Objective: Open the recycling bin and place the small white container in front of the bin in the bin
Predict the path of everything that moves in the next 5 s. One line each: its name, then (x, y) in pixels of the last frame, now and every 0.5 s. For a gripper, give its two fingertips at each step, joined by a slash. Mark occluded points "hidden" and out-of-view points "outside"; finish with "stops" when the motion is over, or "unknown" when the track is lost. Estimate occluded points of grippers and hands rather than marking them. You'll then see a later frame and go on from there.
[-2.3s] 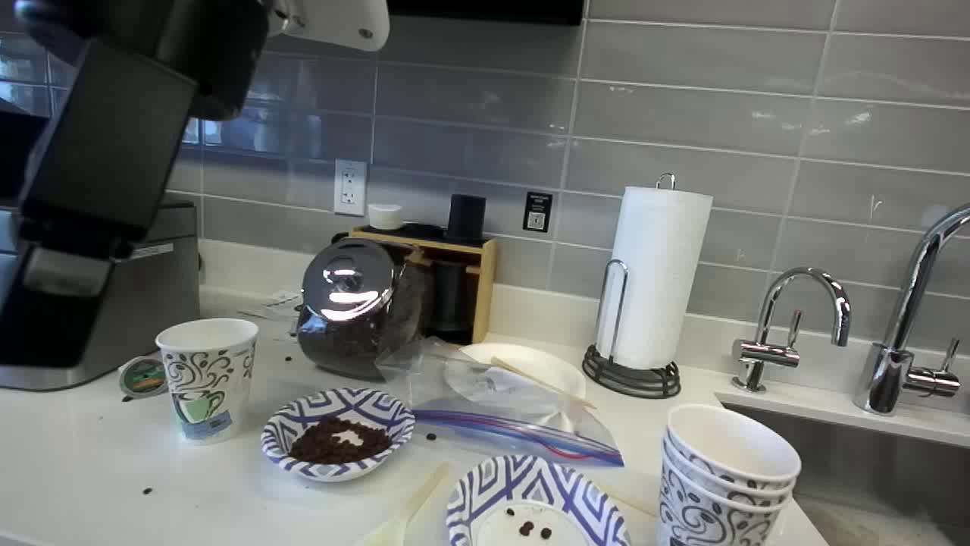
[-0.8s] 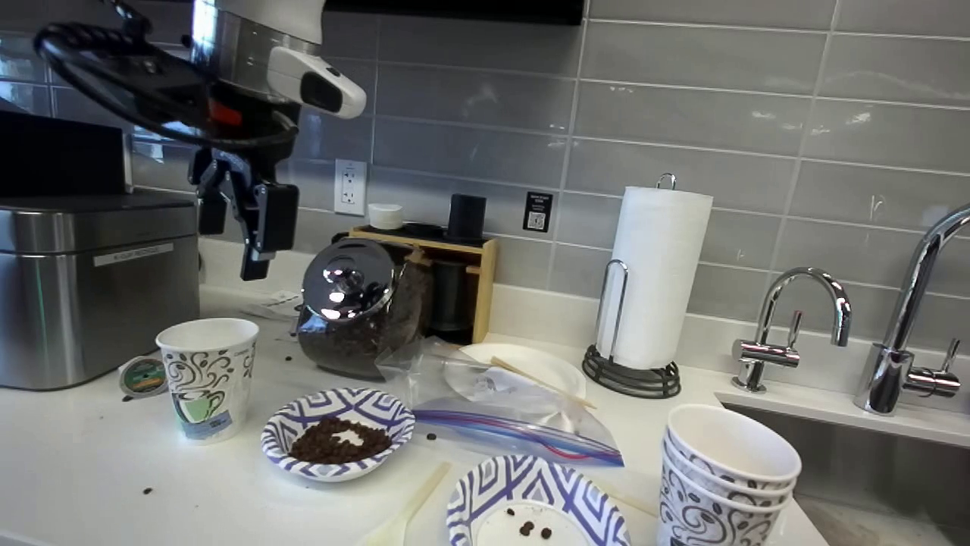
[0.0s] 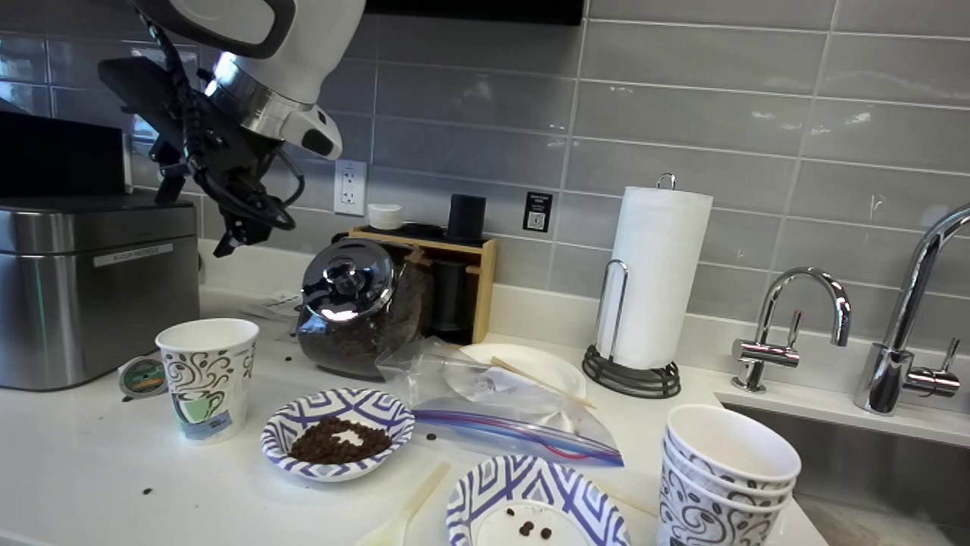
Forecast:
dark bin lid: (76, 200) (76, 200) (76, 200) (76, 200) (76, 200) (75, 198) (72, 191) (69, 184) (63, 173) (54, 159) (49, 155)
gripper: (221, 256)/(166, 208) (212, 243)/(158, 191) (168, 216)/(121, 154) (155, 224)/(119, 163) (153, 217)/(128, 156) (150, 212)/(130, 151) (139, 202)/(124, 140) (126, 188)/(110, 124) (110, 165)/(89, 101) (95, 147)/(66, 83) (78, 137)/(43, 72)

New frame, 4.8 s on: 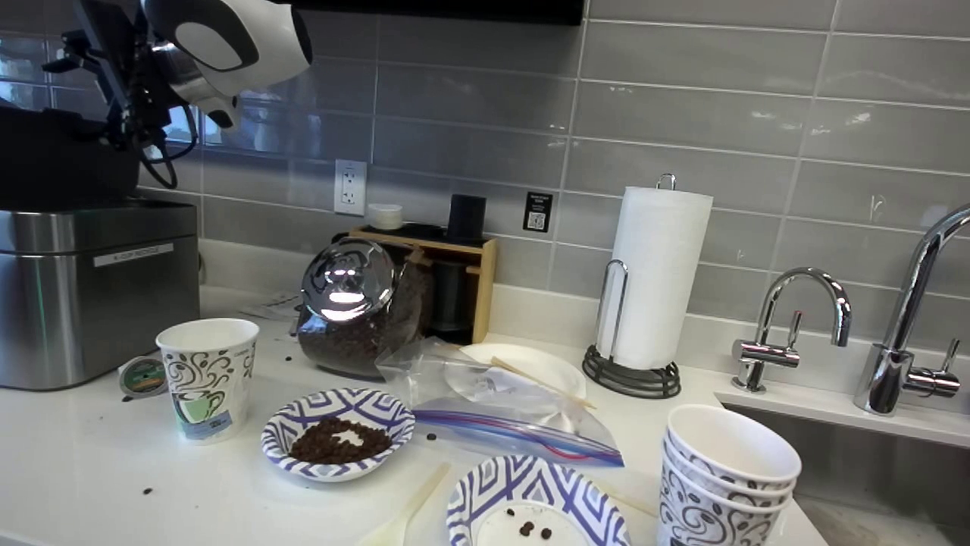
gripper: (84, 140)/(50, 76) (70, 138)/(33, 74) (72, 143)/(35, 81) (111, 154)/(71, 94) (89, 154)/(52, 87) (83, 196)/(17, 129) (107, 226)/(6, 173) (151, 251)/(43, 228) (154, 271)/(51, 266) (156, 298)/(55, 298) (156, 304)/(55, 304)

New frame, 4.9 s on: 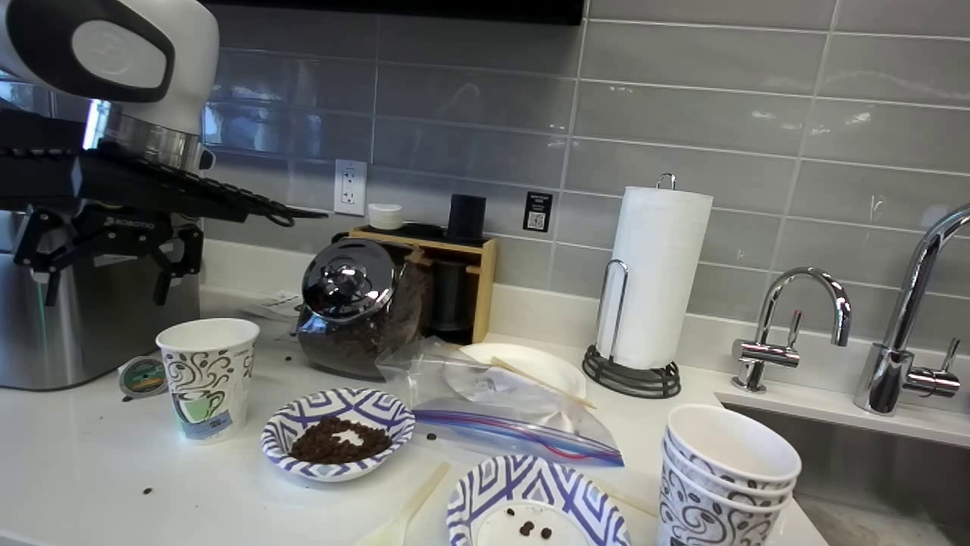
small white coffee pod: (144, 375) (144, 375) (144, 375) (144, 375) (144, 375) (149, 374) (157, 369) (164, 358) (169, 332) (173, 291) (163, 255)
gripper: (156, 304)/(55, 305) (164, 315)/(68, 320) (173, 338)/(83, 351) (179, 349)/(93, 365) (185, 354)/(104, 371) (165, 372)/(124, 383) (163, 373)/(129, 382) (169, 363)/(136, 371) (177, 331)/(145, 337) (184, 293)/(151, 296) (176, 258)/(140, 257)

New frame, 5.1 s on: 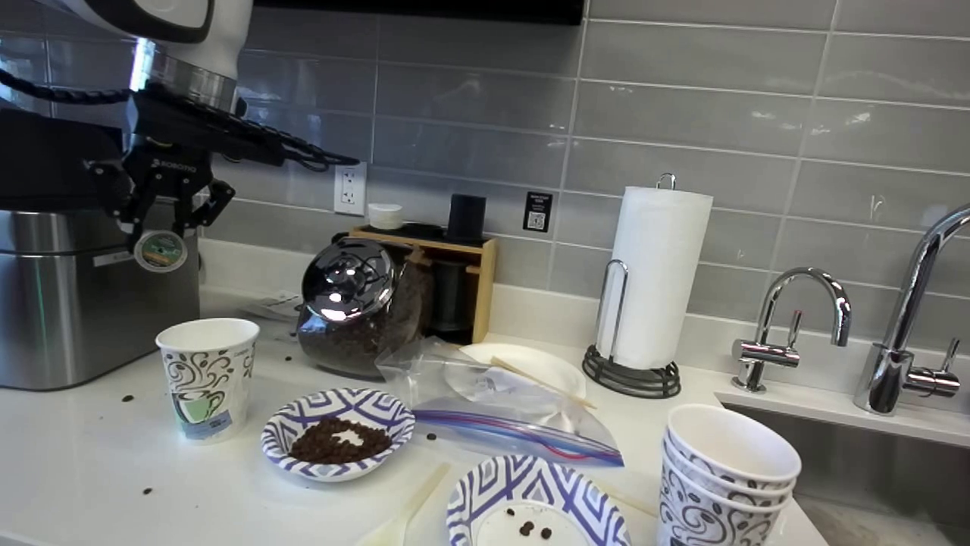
small white coffee pod: (161, 250) (129, 215) (113, 192) (101, 172) (100, 163) (93, 159) (90, 159) (91, 159) hidden hidden hidden
gripper: (172, 254)/(137, 253) (146, 221)/(109, 212) (129, 188)/(93, 173) (116, 176)/(83, 156) (122, 173)/(94, 152) (111, 172)/(84, 149) (109, 175)/(85, 152) (112, 178)/(84, 149) (132, 189)/(80, 131) stops

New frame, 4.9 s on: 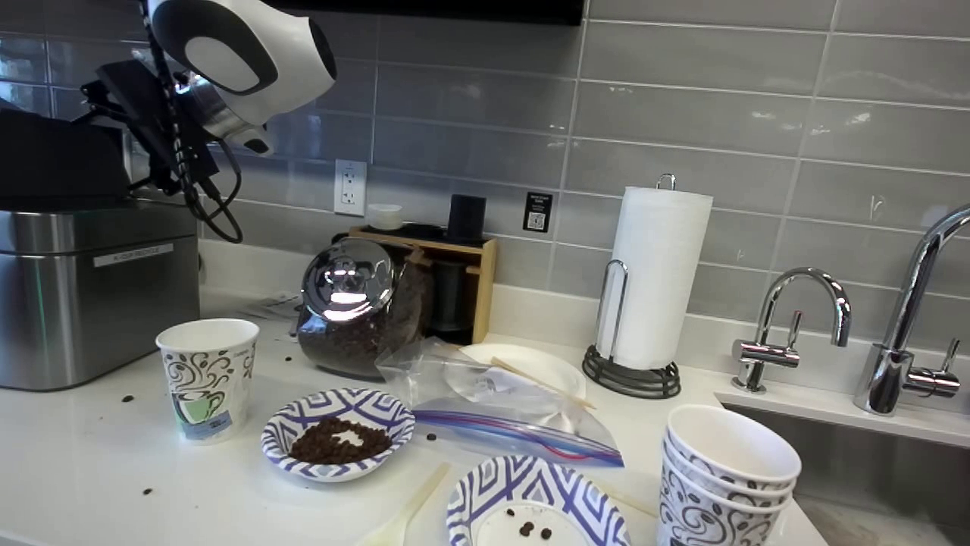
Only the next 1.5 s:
gripper: (131, 188)/(80, 129) (128, 191)/(74, 130) (147, 191)/(82, 133) (154, 185)/(74, 138)

